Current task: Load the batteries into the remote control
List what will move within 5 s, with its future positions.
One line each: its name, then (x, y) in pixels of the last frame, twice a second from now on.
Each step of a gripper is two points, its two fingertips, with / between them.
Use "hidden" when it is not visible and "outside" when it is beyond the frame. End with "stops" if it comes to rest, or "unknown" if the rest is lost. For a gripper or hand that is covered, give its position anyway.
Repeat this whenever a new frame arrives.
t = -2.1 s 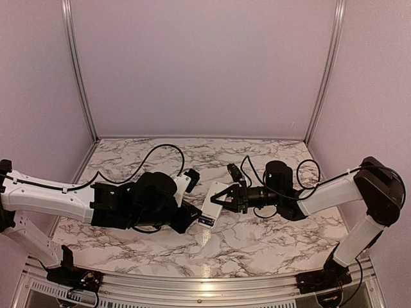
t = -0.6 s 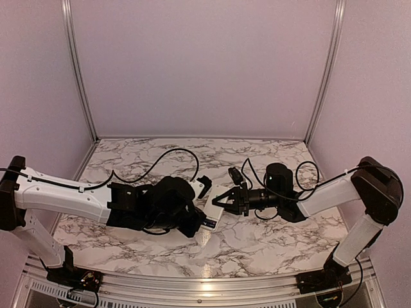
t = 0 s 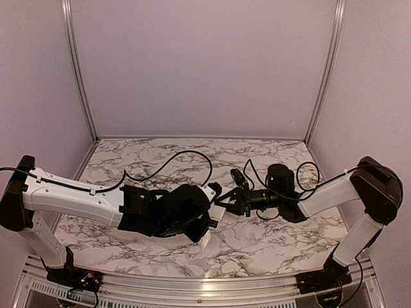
white remote control: (216, 207) (216, 206) (215, 199) (214, 193) (214, 193) (214, 193) (229, 183) (227, 191) (223, 193) (222, 194) (216, 197)
robot's left gripper: (205, 218)/(208, 221) (188, 199)/(206, 211) (189, 207)/(205, 214) (199, 211)/(210, 215) (202, 207)/(211, 209) (198, 205)/(210, 209) (146, 180)/(167, 180) (177, 192)/(198, 201) (211, 192)/(234, 205) (213, 196)/(228, 204) (201, 200)/(214, 210)
robot's right gripper: (215, 202)/(215, 204) (215, 200)/(216, 202) (213, 191)/(213, 192) (211, 188)/(211, 188) (211, 188)/(210, 189) (212, 187)/(212, 188) (228, 177)/(228, 178) (226, 186)/(226, 187) (221, 190)/(222, 191) (221, 190)/(222, 191) (235, 180)/(241, 187)

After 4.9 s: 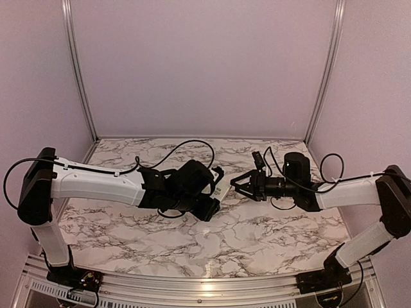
white remote control: (217, 196) (210, 211) (203, 226) stops
white battery cover: hidden hidden hidden hidden (157, 196) (157, 196) hidden (175, 201) (187, 231) (190, 241) (189, 244)
robot's left gripper: (204, 199)/(217, 208) (194, 216)/(205, 227) (195, 224)/(205, 235) (191, 218)/(207, 235) (159, 179)/(171, 184) (161, 194)/(169, 198) (165, 198)/(166, 198) (177, 193)/(177, 193) (187, 233)/(187, 233) (182, 242)/(182, 242) (183, 247)/(183, 247)
robot's right gripper: (231, 182)/(236, 189) (249, 174)/(259, 179) (258, 165)/(270, 168) (258, 165)/(269, 167) (253, 172)/(263, 172) (252, 173)/(261, 172) (252, 173)/(259, 172) (244, 175)/(247, 169) (228, 200)/(223, 185) (206, 246)/(199, 229) (194, 254)/(191, 244)

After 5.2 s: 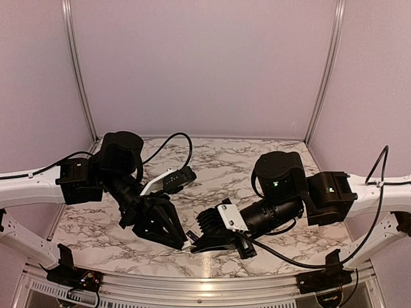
white battery cover: (189, 246) (196, 203) (201, 200) (199, 210) (198, 213) (198, 214) (192, 219) (191, 225) (190, 232) stops
robot's left gripper: (185, 245)/(181, 247) (152, 165)/(154, 186) (153, 186)/(169, 213) (178, 196)/(191, 224) (192, 199)/(202, 223) (193, 201)/(200, 220) (187, 208)/(197, 224) (181, 226)/(191, 237) (183, 231)/(193, 240) (182, 233)/(192, 244) (184, 229)/(193, 240)
robot's right gripper: (192, 251)/(191, 251) (197, 200)/(197, 200) (203, 199)/(203, 198) (199, 207)/(199, 207) (198, 208)/(198, 208) (198, 208)/(198, 208) (213, 192)/(215, 194) (216, 205)/(221, 205) (215, 212)/(219, 212) (216, 219)/(219, 219) (215, 218)/(220, 218)

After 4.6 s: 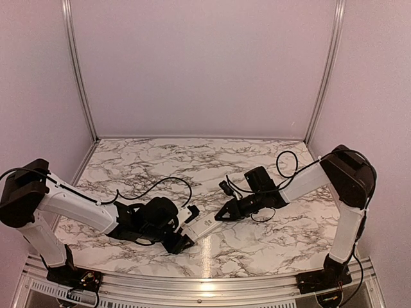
robot's right gripper: (216, 219)/(219, 219) (216, 216)/(221, 216) (215, 210)/(218, 210) (205, 222)/(206, 222) (200, 230)/(200, 230) (196, 235)/(196, 235) (190, 233)/(190, 234) (191, 237)/(191, 237) stops

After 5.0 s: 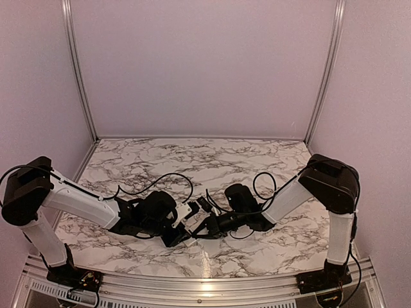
white battery cover: (187, 237) (187, 238) (187, 237) (187, 237) (186, 236) (182, 233) (179, 231) (182, 231) stops
robot's left gripper: (183, 228)/(189, 236) (185, 227)/(191, 235) (180, 215)/(190, 226) (160, 224)/(172, 228) (163, 229)/(175, 231) (166, 234)/(176, 234) (172, 231)/(181, 231) (176, 231)/(182, 231) (178, 230)/(183, 230) (179, 230)/(183, 230) (171, 224)/(187, 226)
robot's right gripper: (193, 236)/(193, 236) (193, 231)/(194, 231) (206, 215)/(209, 215) (213, 211)/(219, 210) (214, 218)/(219, 218) (218, 226)/(222, 226) (216, 230)/(220, 229) (216, 230)/(219, 230) (216, 231)/(219, 231) (216, 232)/(219, 232) (217, 220)/(220, 221)

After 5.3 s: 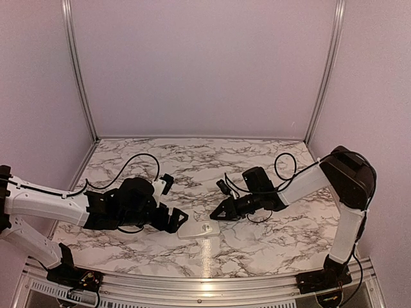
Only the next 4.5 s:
white remote control: (199, 229) (200, 229) (200, 230) (206, 208) (206, 180) (201, 176) (198, 176) (196, 174) (202, 176) (210, 201)
white battery cover: (184, 230) hidden hidden hidden (194, 193) (192, 193) (190, 195) (188, 194) (195, 186) hidden
robot's left gripper: (166, 208)/(187, 217) (183, 215)/(196, 235) (193, 224)/(199, 241) (193, 226)/(197, 239) (198, 181)/(202, 196) (197, 174)/(198, 188) (195, 175)/(197, 189) (191, 173)/(193, 188) (152, 154)/(167, 159) (131, 174)/(151, 172)
robot's right gripper: (211, 217)/(214, 217) (211, 201)/(215, 201) (234, 180)/(244, 177) (255, 171)/(261, 164) (248, 172)/(246, 153) (220, 181)/(213, 156) (200, 181)/(195, 161) (194, 172)/(192, 160) (195, 165)/(202, 161) (200, 202)/(210, 195)

